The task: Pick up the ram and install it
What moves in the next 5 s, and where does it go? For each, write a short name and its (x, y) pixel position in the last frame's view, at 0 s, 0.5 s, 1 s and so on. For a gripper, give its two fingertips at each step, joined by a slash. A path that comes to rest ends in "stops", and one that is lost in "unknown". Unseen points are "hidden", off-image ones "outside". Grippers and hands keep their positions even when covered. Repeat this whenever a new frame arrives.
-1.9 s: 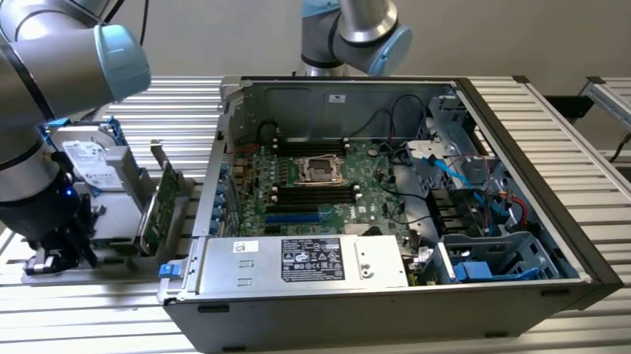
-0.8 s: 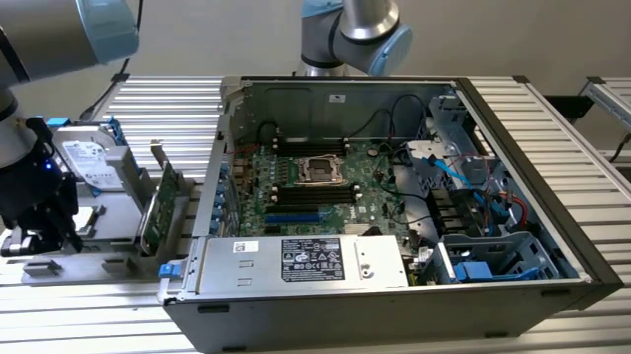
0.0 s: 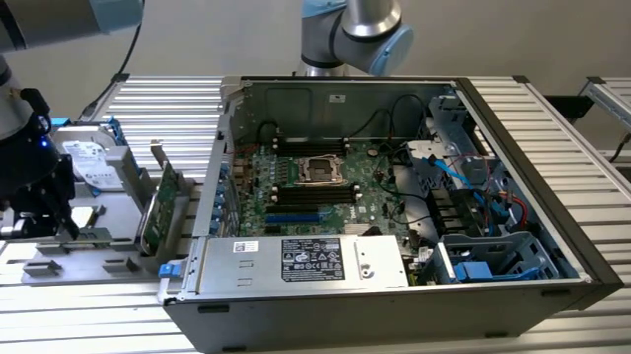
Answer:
green RAM stick: (51, 236) (54, 228) (58, 219) (63, 207) (68, 196) (74, 181) (83, 168) (94, 156) (112, 153) (131, 150) (149, 147)
gripper: (69, 237)/(68, 239) (72, 229)/(71, 231) (74, 220)/(73, 222) (79, 209)/(77, 212) (85, 197)/(84, 199) (93, 183)/(92, 185) (101, 170)/(100, 172) (113, 158)/(113, 160) (130, 149)/(129, 152) (148, 147)/(147, 149) (166, 146)/(166, 148)

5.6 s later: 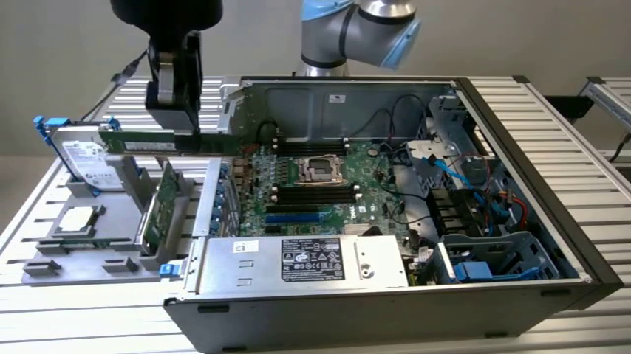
green RAM stick: (172, 144) (192, 141) (212, 138) (232, 136) (251, 132) (270, 128) (286, 124) (299, 119) (310, 115) (321, 110) (323, 109)
gripper: (189, 144)/(189, 147) (208, 142)/(208, 144) (228, 139)/(228, 141) (248, 136)/(248, 139) (266, 133)/(266, 135) (283, 128)/(283, 130) (299, 124)/(299, 126) (314, 120)/(314, 121) (327, 115)/(328, 117) (334, 110)/(335, 112) (335, 107)/(335, 109)

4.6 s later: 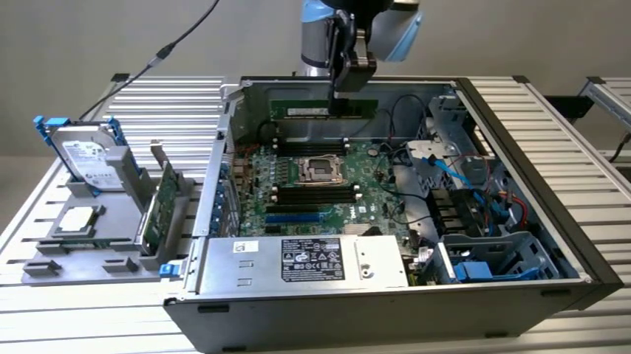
green RAM stick: (323, 109) (323, 108) (323, 108) (323, 107) (323, 106) (323, 106) (323, 106) (322, 109) (320, 113) (320, 118) (320, 123)

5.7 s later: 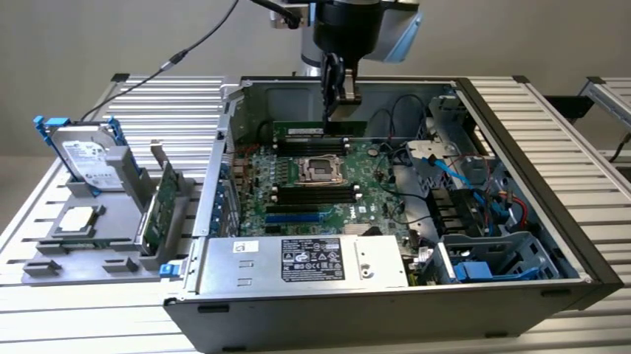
green RAM stick: (319, 130) (319, 135) (319, 140) (319, 145) (318, 150) (318, 154) (318, 158) (318, 162) (319, 166) (319, 172) (319, 177)
gripper: (329, 129)/(330, 130) (329, 135)/(330, 136) (329, 140)/(329, 142) (329, 145)/(329, 146) (328, 149)/(329, 151) (328, 154)/(328, 155) (327, 158)/(328, 160) (327, 162)/(327, 164) (327, 166)/(327, 168) (327, 171)/(328, 172) (328, 175)/(328, 177)

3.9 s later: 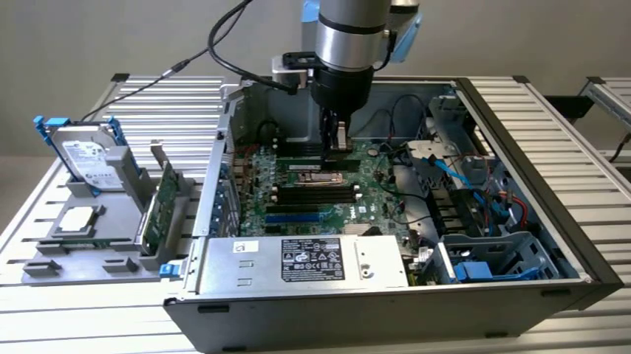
green RAM stick: (318, 165) (319, 171) (319, 176) (319, 180) (319, 185) (318, 189) stops
gripper: (327, 166)/(327, 167) (327, 170)/(327, 172) (328, 174)/(328, 176) (328, 180)/(329, 181) (328, 184)/(328, 185) (328, 187)/(328, 189) stops

